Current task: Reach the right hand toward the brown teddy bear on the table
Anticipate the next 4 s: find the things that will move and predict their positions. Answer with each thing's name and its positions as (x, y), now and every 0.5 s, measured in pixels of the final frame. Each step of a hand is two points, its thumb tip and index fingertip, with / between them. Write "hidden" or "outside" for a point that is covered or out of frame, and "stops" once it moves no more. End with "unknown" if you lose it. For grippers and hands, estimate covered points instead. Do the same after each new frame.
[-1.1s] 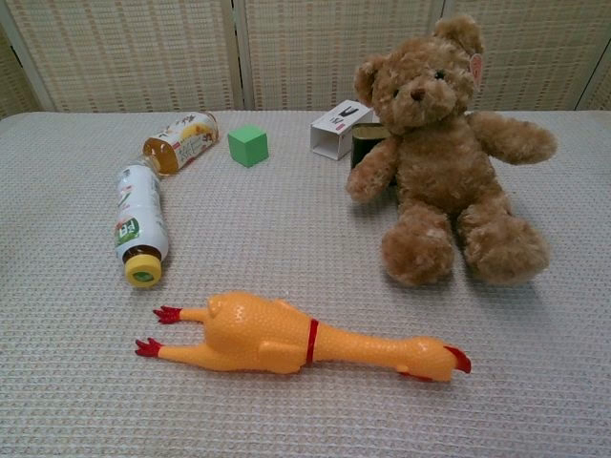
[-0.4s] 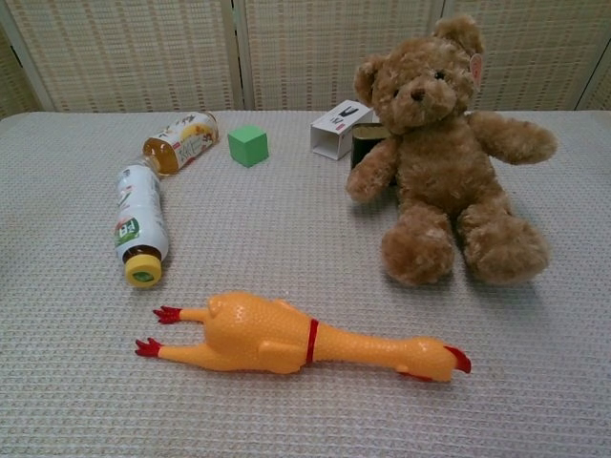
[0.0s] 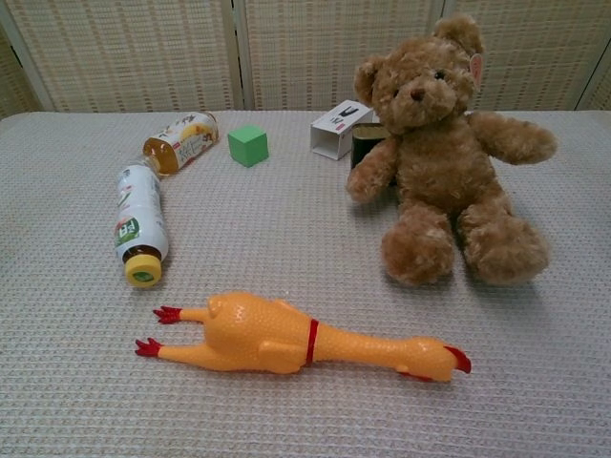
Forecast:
black and silver robot hand: outside (573, 168)/(553, 100) (543, 173)/(527, 118) (533, 164)/(526, 124) (535, 153)/(534, 122) (541, 150)/(543, 120) (536, 162)/(543, 135) (534, 162)/(544, 140) (554, 165)/(547, 103)

